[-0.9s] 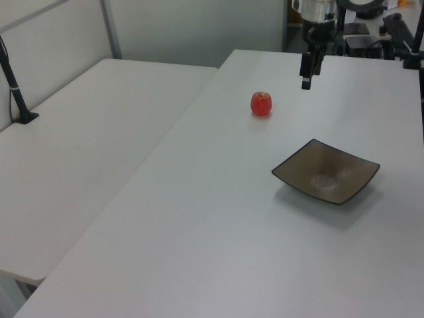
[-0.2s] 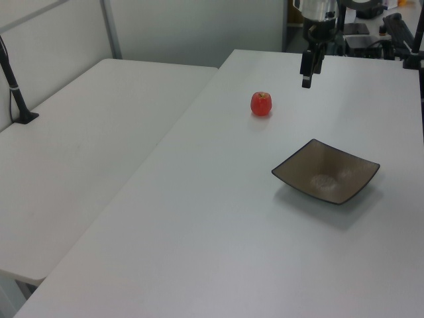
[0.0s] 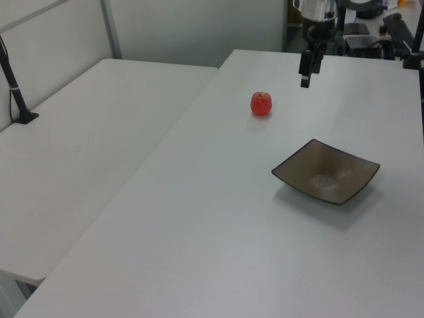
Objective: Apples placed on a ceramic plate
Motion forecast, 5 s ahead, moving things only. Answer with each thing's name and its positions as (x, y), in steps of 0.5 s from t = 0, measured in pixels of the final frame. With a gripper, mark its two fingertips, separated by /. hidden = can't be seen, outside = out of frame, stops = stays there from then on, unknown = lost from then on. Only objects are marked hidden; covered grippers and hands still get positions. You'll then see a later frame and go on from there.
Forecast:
red apple: (261, 104) (261, 104) (261, 104) (261, 104) (261, 104) (261, 103) (260, 95) (254, 89) (264, 108) (299, 138) (320, 155)
gripper: (314, 74)/(305, 87) (297, 69)/(284, 80) (279, 78)/(264, 88) (273, 79)/(259, 90) (270, 87)/(257, 99) (269, 94)/(258, 106) (266, 88)/(256, 98) (258, 82)/(248, 91) (264, 99)/(257, 110) (302, 128)/(301, 142) (321, 147)/(324, 163)

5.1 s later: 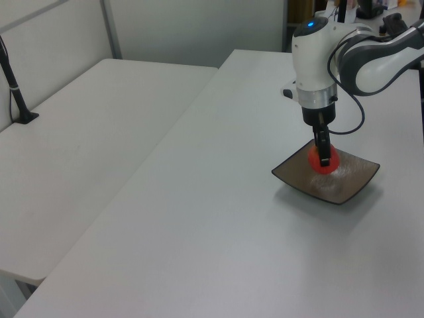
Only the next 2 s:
red apple: (323, 158) (323, 163) (323, 168) (325, 169) (328, 171)
gripper: (321, 147)/(325, 165) (321, 148)/(325, 165) (321, 144)/(325, 165) (317, 138)/(321, 159) (309, 89)/(301, 106)

